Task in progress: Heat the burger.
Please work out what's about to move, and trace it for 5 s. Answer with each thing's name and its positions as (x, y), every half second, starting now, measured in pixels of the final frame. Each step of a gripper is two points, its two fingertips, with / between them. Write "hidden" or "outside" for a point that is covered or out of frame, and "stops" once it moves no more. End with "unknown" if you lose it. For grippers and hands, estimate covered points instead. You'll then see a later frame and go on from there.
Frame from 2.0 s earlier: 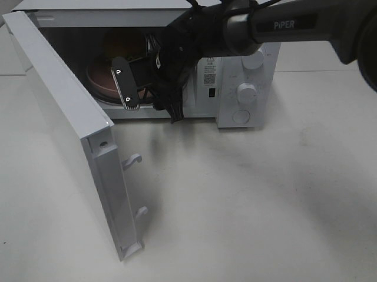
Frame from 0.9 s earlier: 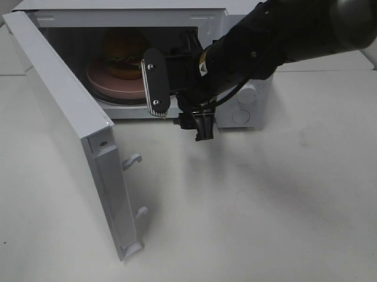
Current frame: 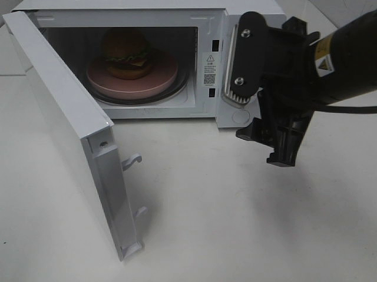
right gripper: (237, 135)/(242, 94) (294, 149)/(329, 102) outside outside outside outside outside outside outside outside outside

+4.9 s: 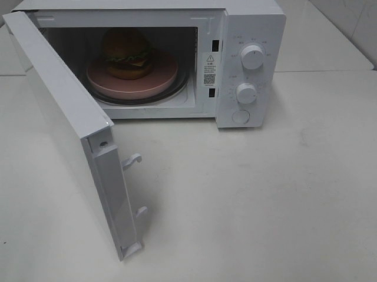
white microwave door: (71, 126) (71, 126) (71, 126) (71, 126) (71, 126) (85, 119) (103, 105) (114, 90) (125, 74) stops
left gripper: outside outside outside outside (15, 106)/(14, 143) (41, 102)/(43, 135) (75, 92)/(86, 117) (94, 79)/(118, 95) (113, 66)/(151, 73) (140, 63)/(176, 69) (147, 61)/(184, 68)

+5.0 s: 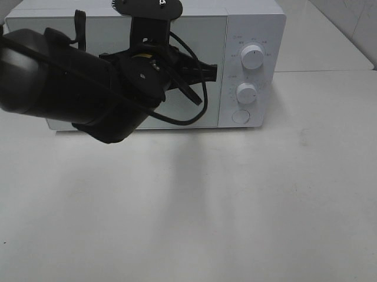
left gripper: (147, 61)/(184, 68) (160, 92)/(186, 108) (139, 138)/(138, 159) outside outside outside outside outside outside outside outside

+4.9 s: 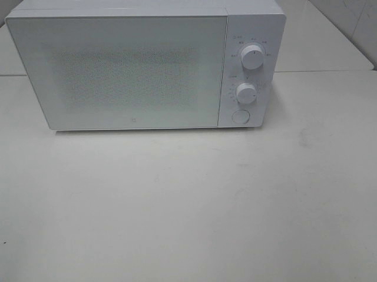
right gripper: outside outside outside (353, 52)/(366, 42) (323, 59)/(338, 52) (294, 107)/(303, 79) (269, 103)/(289, 86) (245, 98)/(275, 92) (229, 95)/(266, 95) (228, 93)/(264, 93) (227, 92)/(264, 93)

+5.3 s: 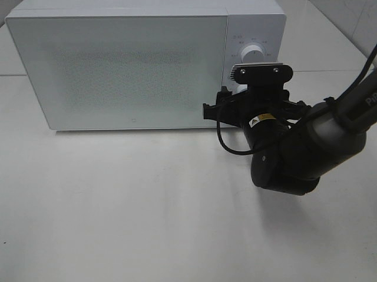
right gripper: (226, 92)/(263, 92) (228, 92)/(262, 93) (237, 92)/(256, 94) (237, 91)/(256, 94) (237, 91)/(256, 95) (238, 90)/(256, 96) (239, 89)/(255, 98) (239, 88)/(254, 99) (243, 85)/(250, 102) (250, 85)/(243, 103) (252, 85)/(242, 103)

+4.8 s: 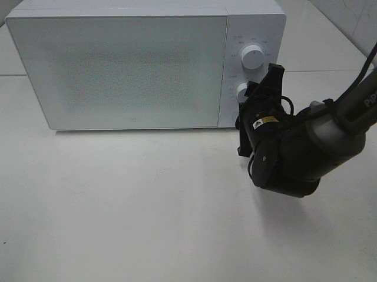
right gripper: (252, 85)/(242, 103) (251, 85)/(242, 103) (251, 85)/(242, 103) (253, 86)/(243, 105) (256, 86)/(244, 107) (259, 87)/(245, 110) (236, 157)/(251, 137) (261, 188)/(268, 156) (305, 179)/(320, 141) outside outside

